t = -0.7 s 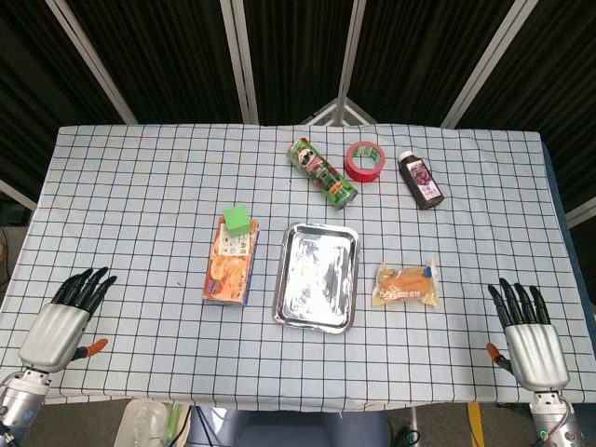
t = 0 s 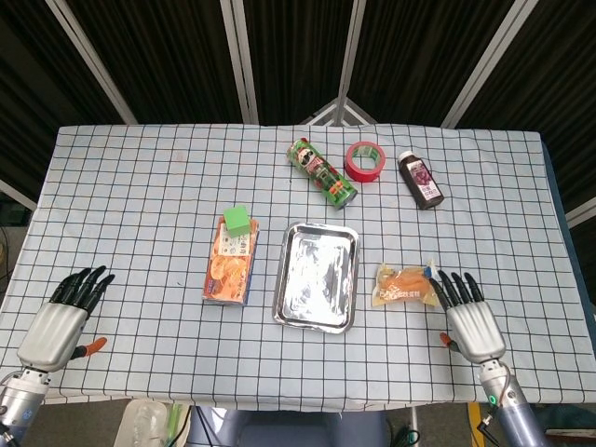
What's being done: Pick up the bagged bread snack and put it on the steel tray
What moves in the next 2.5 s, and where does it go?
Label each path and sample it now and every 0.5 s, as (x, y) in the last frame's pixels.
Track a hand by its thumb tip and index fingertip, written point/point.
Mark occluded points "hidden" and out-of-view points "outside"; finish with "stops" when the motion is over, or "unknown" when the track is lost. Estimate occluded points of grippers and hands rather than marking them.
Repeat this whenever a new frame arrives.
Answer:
bagged bread snack: (405, 285) (404, 285) (398, 285) (366, 284) (322, 281) (310, 276)
right hand: (441, 334)/(430, 278) (414, 312)/(403, 267) (398, 299)/(390, 268) (365, 295)/(355, 265) (313, 287)/(302, 254) (296, 284)/(284, 244)

